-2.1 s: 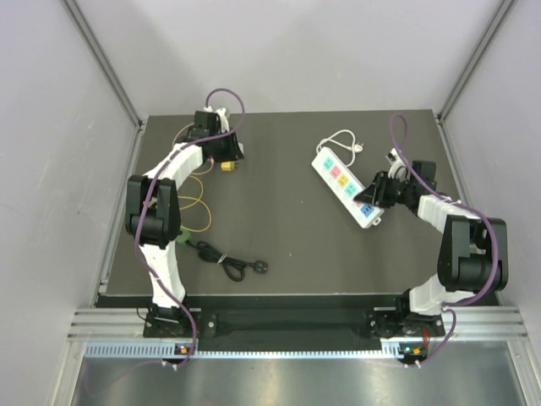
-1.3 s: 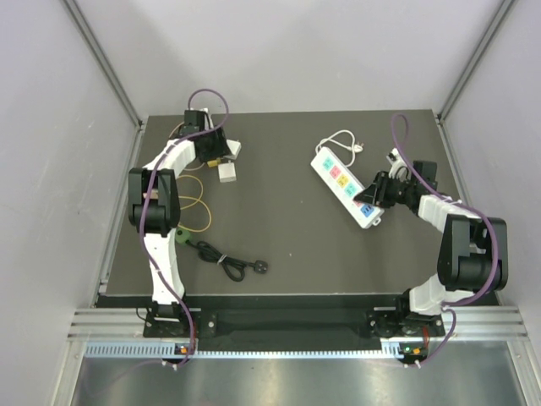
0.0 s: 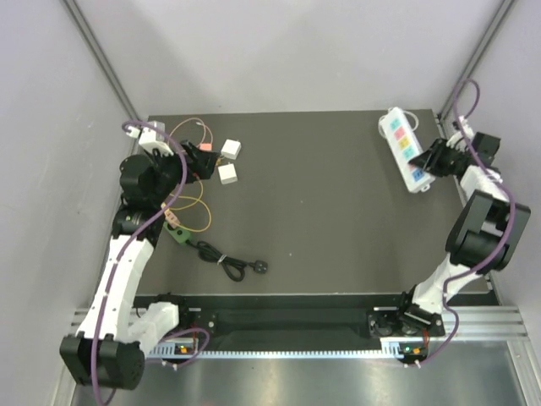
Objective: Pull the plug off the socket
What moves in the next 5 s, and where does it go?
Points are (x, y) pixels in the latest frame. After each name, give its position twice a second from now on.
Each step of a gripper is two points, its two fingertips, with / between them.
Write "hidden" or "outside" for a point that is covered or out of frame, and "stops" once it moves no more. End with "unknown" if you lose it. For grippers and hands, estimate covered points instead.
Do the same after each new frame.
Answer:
white power strip: (407, 150) (414, 156) (412, 162) stops
green power strip: (164, 218) (164, 218) (164, 218) (164, 218) (164, 218) (164, 218) (164, 218) (164, 218) (164, 218) (165, 217) (186, 206)
small dusty pink plug: (172, 220) hidden hidden hidden (172, 220) (172, 220) (172, 220) (172, 220) (172, 220) hidden (188, 213)
robot's left gripper: (192, 156)/(217, 152) (179, 182)/(206, 180) (178, 197)/(206, 194) (173, 201)/(201, 195) (165, 212)/(191, 197) (151, 225)/(167, 208) (151, 232)/(156, 226) (162, 228)/(173, 215) (165, 229)/(177, 216) (169, 225)/(174, 219) (186, 211)/(192, 206)
robot's right gripper: (411, 163)/(415, 165) (417, 169)/(421, 171) (414, 171)/(433, 175) (407, 161)/(431, 154) (357, 205)/(373, 186) (356, 207)/(371, 188) (358, 206)/(373, 187) stops

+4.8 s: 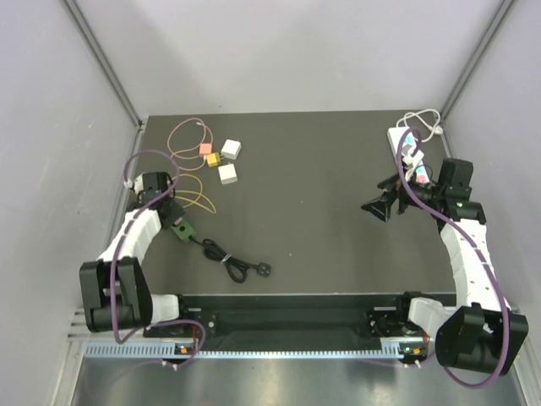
green power strip: (168, 213) (222, 191) (277, 190) (310, 193) (322, 188) (328, 188) (334, 187) (335, 187) stops
small dusty pink plug: (176, 217) (213, 205) (266, 204) (297, 205) (310, 200) (320, 201) (329, 200) (330, 201) (335, 201) (334, 201) hidden
yellow charger with cable: hidden (211, 189) (266, 188) (299, 190) (310, 186) (316, 186) (325, 184) (326, 184) (330, 184) stops
pink cube adapter: hidden (202, 167) (264, 162) (296, 166) (306, 161) (306, 162) (311, 159) (311, 160) (314, 160) stops
robot's left gripper: (173, 220)/(179, 215) (214, 204)/(219, 200) (268, 203)/(272, 200) (303, 203)/(308, 200) (312, 200)/(317, 196) (321, 201)/(326, 197) (327, 203)/(333, 199) (329, 201)/(335, 198) (333, 203)/(340, 199) (332, 203)/(338, 199) (335, 202)/(343, 199)
robot's right gripper: (362, 204)/(377, 186) (354, 209)/(365, 193) (322, 228)/(324, 220) (308, 220)/(318, 216) (310, 218)/(328, 214) (326, 213)/(330, 213) (333, 213)/(337, 214) (336, 213)/(340, 212) (339, 212)/(343, 212) stops

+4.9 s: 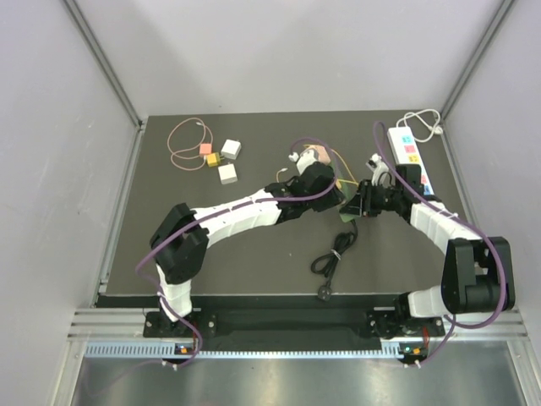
green power strip: (340, 184) (335, 184) (342, 185) (351, 189) (350, 191) stops
small dusty pink plug: hidden (332, 200) (316, 207) (300, 206) (240, 191) (229, 189) (224, 189) stops
pink cube adapter: (318, 156) (313, 157) (318, 160) (328, 169) (324, 173) (324, 174) (322, 175) stops
robot's left gripper: (335, 201)/(343, 198) (328, 203)/(335, 200) (315, 210)/(322, 208) (302, 207)/(308, 204) (239, 196)/(244, 191) (224, 192)/(232, 184) (211, 187)/(227, 176) (277, 206)/(287, 195) (317, 200)/(323, 185) (326, 183)/(334, 168) (332, 190)/(343, 176)
robot's right gripper: (342, 210)/(346, 210) (338, 212)/(341, 212) (349, 208)/(353, 208) (358, 207)/(363, 208) stops

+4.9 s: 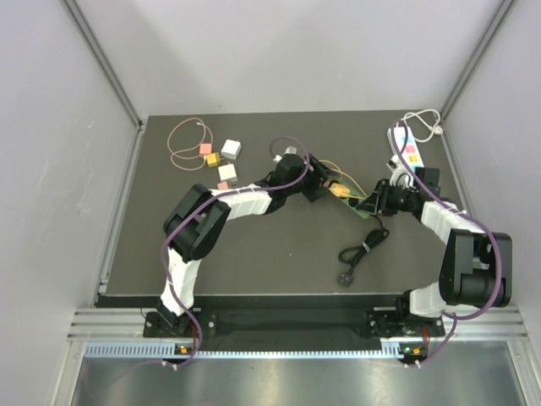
green power strip: (347, 192) (346, 191) (345, 190) (344, 190) (341, 190) (340, 190) (343, 188) (343, 187) (342, 185) (340, 184) (339, 181)
pink cube adapter: (320, 178) hidden hidden hidden (314, 174) (314, 173) (316, 169) (318, 168) (316, 165) (314, 165) (314, 162)
robot's left gripper: (329, 189)/(340, 175) (340, 195)/(345, 187) (337, 197)/(344, 187) (336, 193)/(341, 186) (331, 194)/(338, 188) (331, 193)/(337, 187) (336, 190)/(342, 181) (336, 189)/(340, 183) (335, 189)/(339, 183) (334, 186)/(340, 181) (331, 188)/(337, 183)
robot's right gripper: (357, 207)/(361, 208) (358, 206)/(362, 205) (357, 206)/(362, 204) (353, 207)/(360, 205) (339, 215)/(349, 210) (345, 211)/(349, 210) (348, 208)/(353, 207) stops

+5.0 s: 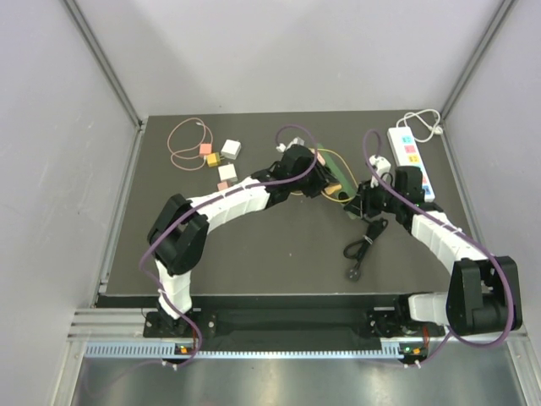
green power strip: (339, 181) (338, 179) (359, 186) stops
yellow charger with cable: (332, 188) (331, 186) (350, 189) (338, 183) hidden hidden hidden hidden (210, 178) stops
pink cube adapter: (314, 162) (314, 159) (335, 171) (336, 172) (336, 172) (336, 172) (336, 172) (336, 172) stops
robot's left gripper: (331, 188)/(337, 183) (330, 185)/(336, 180) (351, 187)/(354, 181) (341, 183)/(347, 179) (253, 146)/(260, 142) (174, 140)/(182, 135) (147, 125)/(155, 120) (169, 134)/(176, 129) (208, 178)/(214, 174) (207, 174)/(219, 165) (178, 161)/(199, 151)
robot's right gripper: (347, 206)/(352, 204) (347, 204)/(352, 203) (367, 204)/(373, 204) stops

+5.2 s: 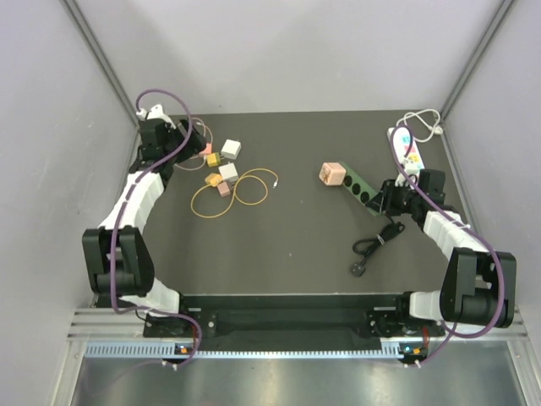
green power strip: (358, 189) (352, 192) (348, 195) (347, 197) (347, 198) (350, 209) (353, 217) (355, 217) (358, 216) (358, 214) (364, 214)
pink cube adapter: (332, 174) (325, 179) (321, 183) (319, 184) (318, 185) (323, 190) (327, 192) hidden hidden hidden hidden
robot's left gripper: (185, 151)/(206, 140) (278, 175)/(298, 176) (296, 179)/(318, 184) (306, 181)/(325, 187) (311, 183)/(326, 188) (312, 185)/(326, 194) (319, 186)/(332, 198) (321, 184)/(334, 197) (325, 184)/(338, 198) (319, 185)/(334, 197) (329, 182)/(342, 197)
robot's right gripper: (368, 204)/(373, 204) (363, 207)/(368, 206) (361, 209)/(366, 208) (361, 209)/(365, 209) (360, 210)/(364, 209) (352, 209)/(363, 206) (343, 216)/(353, 212) (344, 213)/(347, 212) (349, 212)/(353, 211) (347, 208)/(351, 207) (351, 208)/(355, 207)

